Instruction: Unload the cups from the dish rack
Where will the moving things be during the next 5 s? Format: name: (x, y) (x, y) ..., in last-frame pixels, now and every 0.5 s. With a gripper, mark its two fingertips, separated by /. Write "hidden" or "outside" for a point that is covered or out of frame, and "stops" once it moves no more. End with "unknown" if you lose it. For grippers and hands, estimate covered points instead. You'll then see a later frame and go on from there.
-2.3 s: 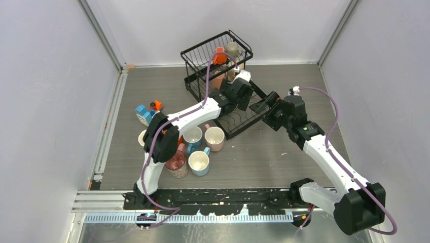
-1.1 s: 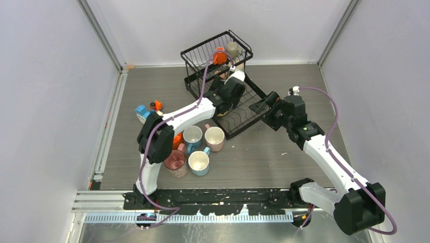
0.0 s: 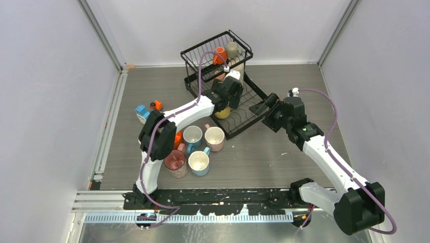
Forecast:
robot's left gripper: (217, 97)/(233, 102) (220, 100)/(236, 103) (219, 103)/(235, 108) (220, 103)/(235, 111) (222, 106)/(236, 109) (222, 105)/(238, 109) (222, 100)/(238, 105) (219, 106)/(237, 108) (220, 109)/(239, 103) (219, 114)/(237, 107) (218, 117)/(235, 109)

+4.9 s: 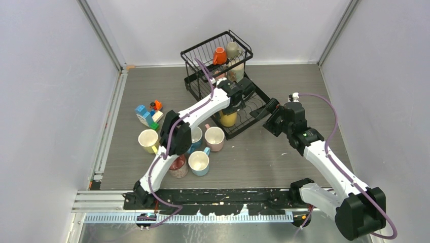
yellow mug: (227, 117) (228, 117) (230, 119) (233, 117) (234, 112) (235, 107) (236, 103) (239, 100) (240, 97) (244, 95) (246, 95)
robot's left gripper: (218, 117)/(235, 109) (221, 116)/(235, 110) (223, 117)/(237, 112) (225, 114)/(240, 109) (226, 110)/(241, 104) (225, 105)/(240, 98) (228, 102)/(241, 92) (231, 101)/(243, 91) (233, 99)/(245, 86) (237, 97)/(247, 84) (238, 98)/(247, 84)
robot's right gripper: (252, 113)/(264, 124) (252, 113)/(264, 124) (252, 113)/(264, 124) (253, 112)/(265, 123) (253, 108)/(265, 118) (247, 103)/(258, 111) (243, 102)/(252, 109) (241, 96)/(246, 102) (243, 93)/(245, 98) stops

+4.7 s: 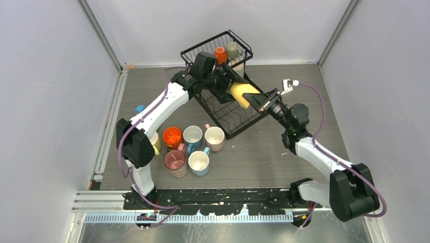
yellow mug: (245, 95) (247, 95) (252, 95) (258, 98) (259, 122) (247, 141) (238, 147) (229, 153) (223, 158) (222, 159) (220, 159)
robot's left gripper: (238, 98)/(247, 84) (237, 98)/(247, 84) (236, 95)/(248, 82) (226, 89)/(242, 79) (210, 103)/(227, 98) (195, 104)/(212, 101) (191, 104)/(210, 101) stops
robot's right gripper: (243, 95)/(243, 95) (244, 95)/(245, 95) (249, 95)/(250, 96) (255, 95)/(256, 96) (255, 118)/(257, 119) (240, 139)/(242, 139) (223, 152)/(225, 152) (215, 156)/(217, 156) (212, 156)/(214, 156) (212, 159)/(215, 159) (209, 158)/(215, 158)

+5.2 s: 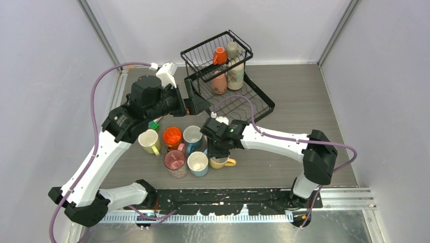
robot's left gripper: (191, 104)/(209, 103) (192, 105)/(210, 102) (195, 105)/(213, 102) (197, 84)/(218, 81) (199, 59)/(222, 57) (204, 49)/(225, 51) (208, 49)/(227, 52) (210, 48)/(228, 51) (212, 50)/(226, 51) stops
robot's right gripper: (209, 157)/(216, 157) (206, 150)/(216, 150) (220, 116)/(236, 122) (235, 99)/(252, 109) (241, 101)/(257, 110) (246, 104)/(262, 114) (247, 106)/(264, 116) stops

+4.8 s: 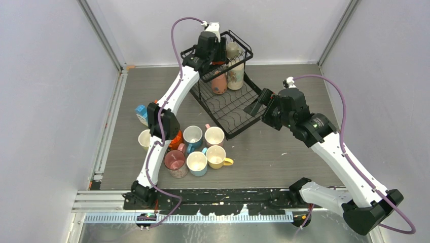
small orange cup: (218, 57) (218, 57) (216, 50) (214, 54) (214, 64) (217, 71) (219, 77) (220, 78) (221, 79) (224, 81) (232, 87)
robot's left gripper: (214, 52)/(224, 53) (213, 52)/(224, 53) (211, 44)/(222, 44) (209, 49)/(219, 46) (209, 60)/(218, 54) (213, 72)/(220, 63) (215, 77)/(221, 67) (219, 81)/(223, 71) (220, 81)/(223, 71) (222, 86)/(227, 68) (215, 89)/(223, 74)
robot's right gripper: (246, 109)/(262, 119) (245, 109)/(261, 119) (244, 108)/(261, 118) (241, 101)/(257, 110) (234, 82)/(246, 91) (226, 77)/(235, 86) (221, 77)/(225, 82) (220, 77)/(222, 79) (219, 77)/(220, 77) (222, 78)/(222, 78) (232, 83)/(233, 84)

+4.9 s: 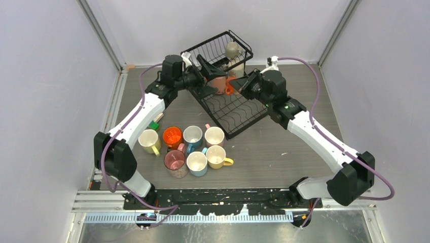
small orange cup: (232, 85) (228, 102) (224, 120) (219, 128) (217, 133) (216, 136) stops
robot's left gripper: (217, 89)/(225, 74) (199, 91)/(211, 79) (172, 90)/(189, 82) (165, 93)/(183, 85) (165, 93)/(183, 85) (166, 94)/(184, 87) (166, 94)/(185, 87) (167, 94)/(186, 87) (168, 95)/(186, 87) (169, 95)/(187, 87) (173, 96)/(191, 89)
robot's right gripper: (231, 82)/(231, 83) (236, 93)/(237, 94) (219, 116)/(219, 116) (211, 130)/(212, 130) (211, 133)/(212, 133) (210, 134)/(211, 134) (209, 135)/(210, 135) (207, 135)/(211, 135) (206, 134)/(213, 134) (206, 128)/(218, 128) (219, 104)/(238, 109)

